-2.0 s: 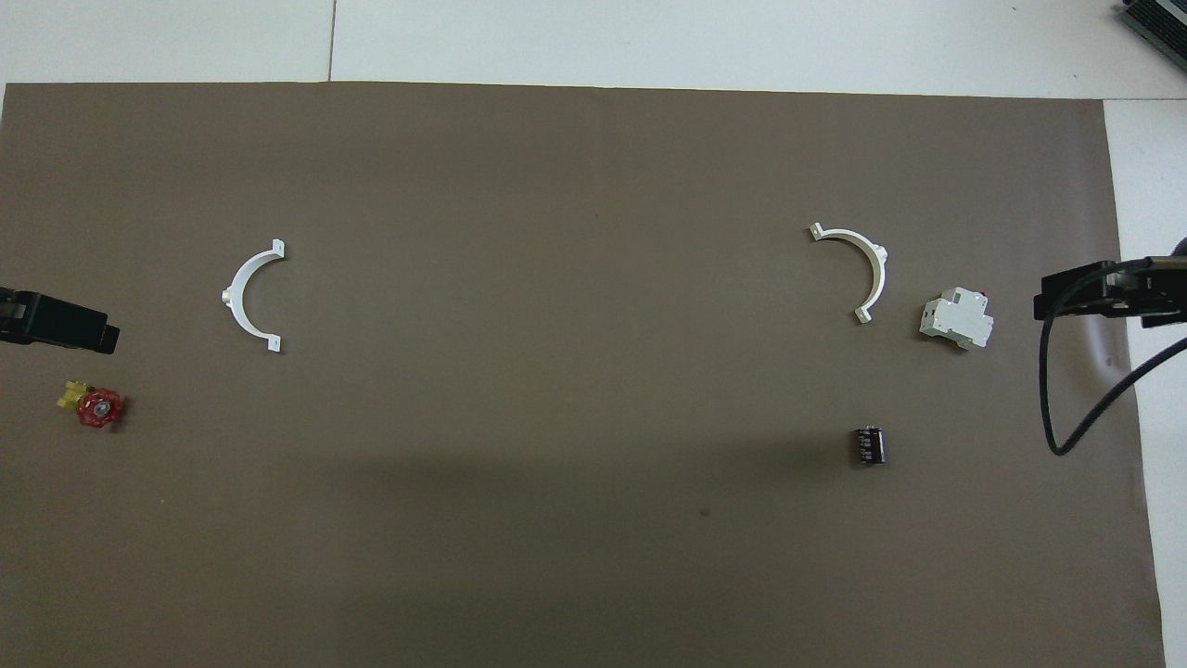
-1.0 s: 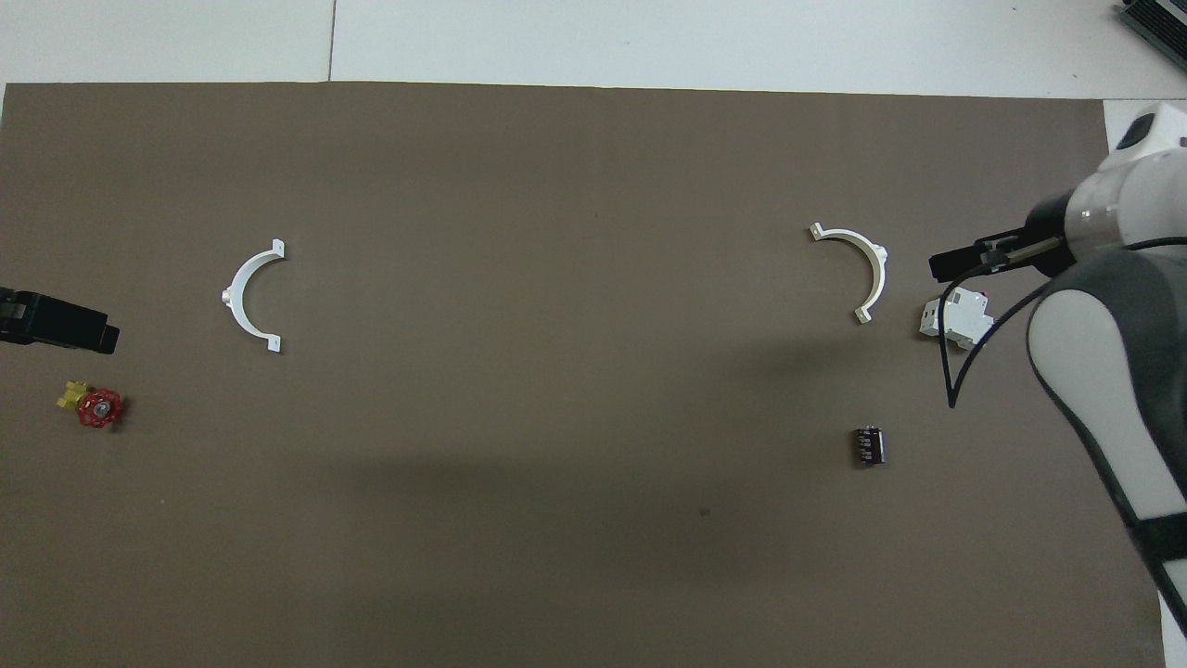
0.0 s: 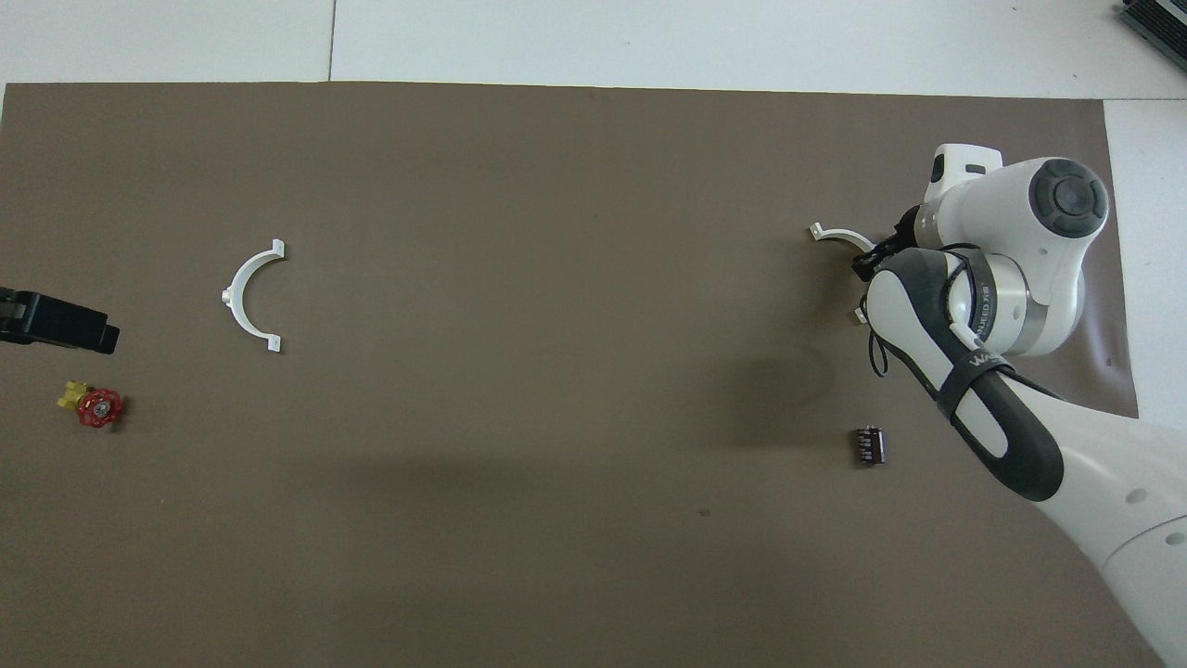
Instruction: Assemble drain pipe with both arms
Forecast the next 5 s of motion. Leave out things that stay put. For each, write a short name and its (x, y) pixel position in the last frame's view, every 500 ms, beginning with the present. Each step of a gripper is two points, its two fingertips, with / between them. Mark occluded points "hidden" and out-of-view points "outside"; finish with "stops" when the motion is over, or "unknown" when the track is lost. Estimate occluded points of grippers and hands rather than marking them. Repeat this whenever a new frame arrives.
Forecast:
white half-ring pipe clamp: (853, 271) (853, 271) (853, 260) (763, 267) (664, 300) (625, 330) (603, 353) stops
robot's left gripper: (104, 341)/outside (104, 342)/outside (104, 341)/outside (104, 342)/outside (104, 342)/outside (104, 342)/outside (110, 342)/(2, 327) (97, 334)/outside (159, 304)/(66, 295) (225, 282)/(148, 274) (246, 281)/(179, 276)
robot's right gripper: (899, 229)/(861, 260) (887, 241)/(865, 258) (882, 236)/(870, 244) (799, 241)/(785, 247) (700, 288)/(684, 291) (633, 335)/(618, 338) (633, 342)/(619, 344) (632, 346)/(618, 348) (631, 346)/(618, 348) (642, 347)/(613, 351) (689, 306)/(620, 310)

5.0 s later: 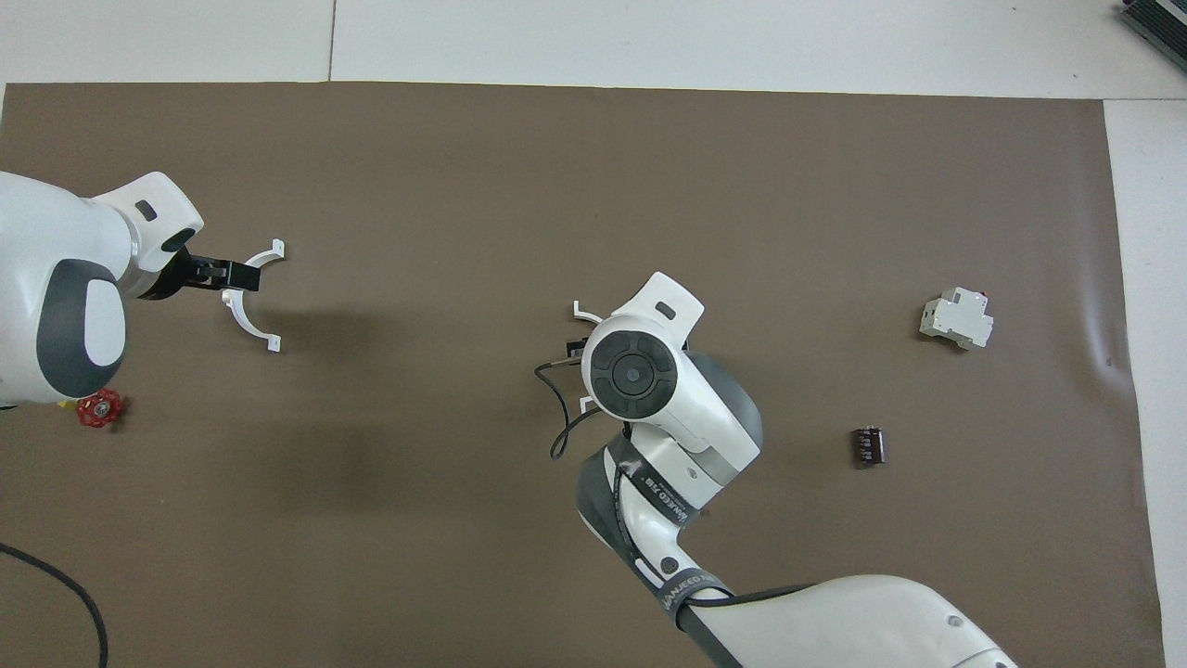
white half-ring pipe clamp: (252, 297) (252, 297) (251, 295) (247, 290) (325, 295) (434, 314) (509, 339) (537, 348) (548, 352) stops
robot's left gripper: (246, 281)/(179, 276) (249, 281)/(191, 278) (247, 290)/(205, 288) (227, 282)/(212, 281) (323, 294)/(309, 294) (438, 319)/(423, 320) (502, 341)/(488, 341) (526, 347)/(512, 347) (532, 349)/(518, 349) (534, 352)/(520, 351) (544, 354)/(517, 353)
robot's right gripper: (685, 308)/(617, 311) (863, 269)/(779, 264) (1075, 282)/(977, 277) (1168, 315)/(1064, 302) stops

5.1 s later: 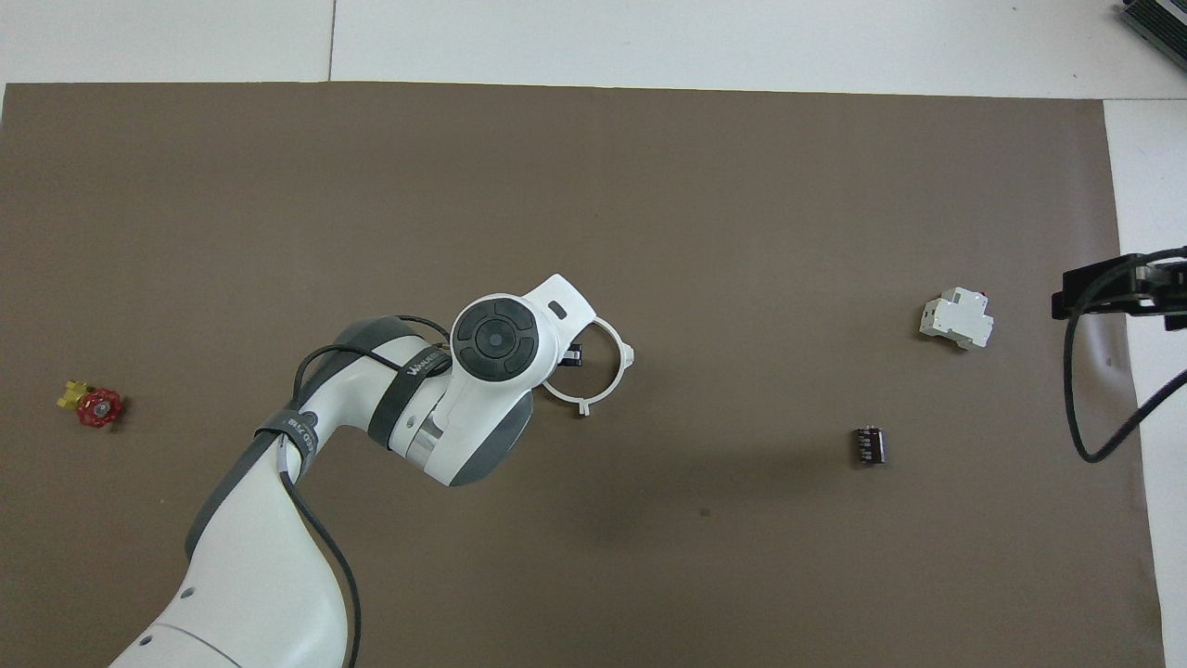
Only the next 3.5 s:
robot's left gripper: (548, 354)/(514, 353) (554, 343)/(489, 342) (438, 332)/(363, 331) (348, 345)/(271, 336) (266, 351)/(188, 342) (158, 330)/(68, 318) (79, 302)/outside (94, 313)/outside

